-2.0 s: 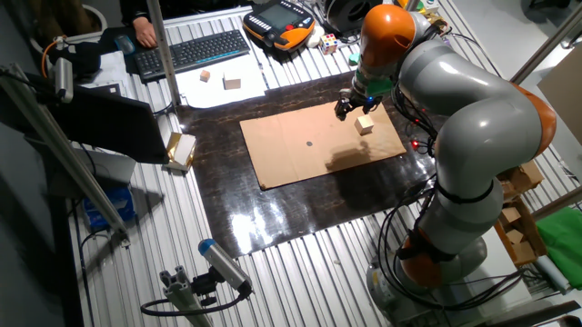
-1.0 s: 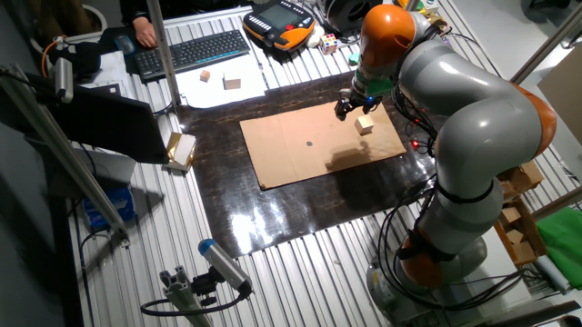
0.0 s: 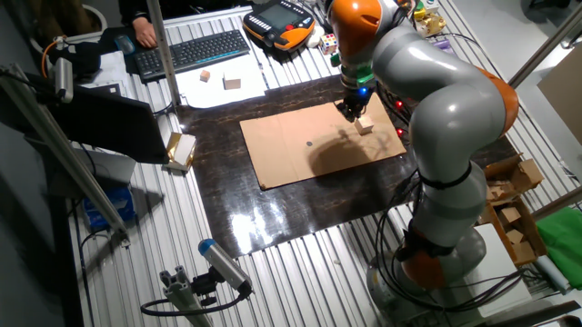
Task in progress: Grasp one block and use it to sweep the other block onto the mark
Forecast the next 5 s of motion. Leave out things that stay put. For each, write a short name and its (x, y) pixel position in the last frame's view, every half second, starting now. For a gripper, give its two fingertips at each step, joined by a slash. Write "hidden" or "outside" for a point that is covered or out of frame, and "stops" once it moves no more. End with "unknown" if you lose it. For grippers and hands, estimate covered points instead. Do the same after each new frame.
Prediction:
gripper: (350, 119)/(355, 116) (353, 117)/(353, 117) (353, 117)/(353, 117) (352, 117)/(352, 117) (352, 118)/(352, 118) (352, 118)/(352, 118) (351, 118)/(356, 116) (349, 119)/(363, 112) (350, 116)/(367, 108) (354, 117)/(372, 108) (356, 119)/(375, 110)

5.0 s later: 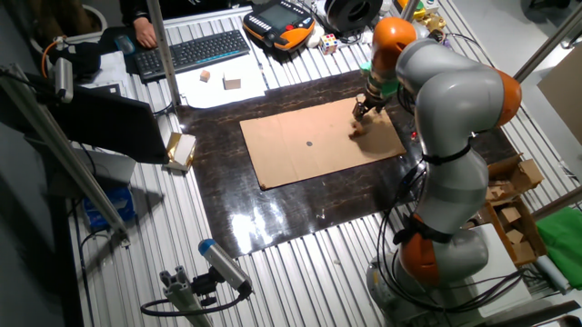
light wooden block: (364, 124) (364, 124) (364, 124) (364, 124) (364, 124) (364, 124) (364, 124) (364, 124) (358, 123) (351, 126) (352, 126)
gripper: (356, 119)/(375, 110) (357, 119)/(376, 111) (357, 119)/(376, 111) (357, 119)/(376, 111) (356, 120)/(375, 112) (354, 122)/(372, 115) (355, 124)/(370, 118) (356, 124)/(366, 119) (347, 122)/(359, 118) (342, 126)/(355, 123) (343, 126)/(356, 122)

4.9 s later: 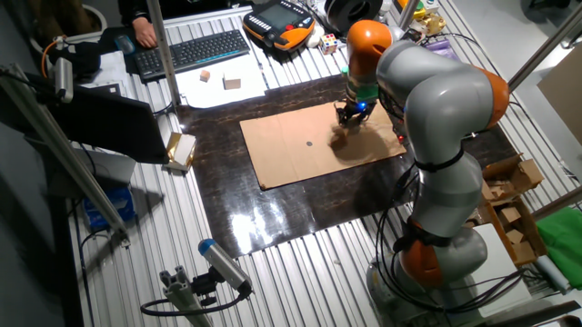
light wooden block: (352, 126) (351, 126) (343, 125) (330, 126) (317, 133) (309, 138) stops
gripper: (343, 125)/(356, 122) (343, 126)/(355, 121) (339, 124)/(351, 120) (324, 124)/(336, 120) (311, 130)/(324, 127) (299, 136)/(311, 133) (300, 136)/(313, 133) (302, 138)/(314, 134) (300, 138)/(316, 134) (302, 134)/(319, 130) (318, 127)/(327, 123)

